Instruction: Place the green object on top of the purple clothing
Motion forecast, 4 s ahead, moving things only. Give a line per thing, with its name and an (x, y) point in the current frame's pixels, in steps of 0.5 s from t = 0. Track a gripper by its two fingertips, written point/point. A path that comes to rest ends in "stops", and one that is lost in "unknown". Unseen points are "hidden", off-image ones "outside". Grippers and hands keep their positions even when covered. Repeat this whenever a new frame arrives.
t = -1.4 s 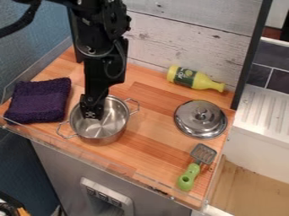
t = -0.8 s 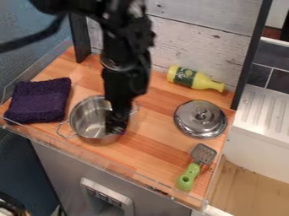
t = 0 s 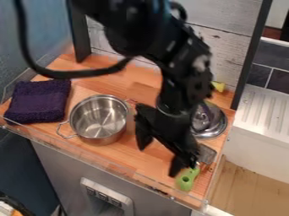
green-handled spatula: (196, 166) (196, 166) (194, 164) (188, 157) (175, 134) (119, 91) (59, 82) (31, 85) (37, 88)
black robot gripper: (142, 149)/(172, 176) (159, 159)/(188, 184) (172, 167)/(194, 185) (173, 164)/(187, 175) (158, 141)/(172, 151) (102, 95)/(111, 105) (46, 86)/(52, 95) (22, 89)/(27, 96) (27, 93)/(32, 100)

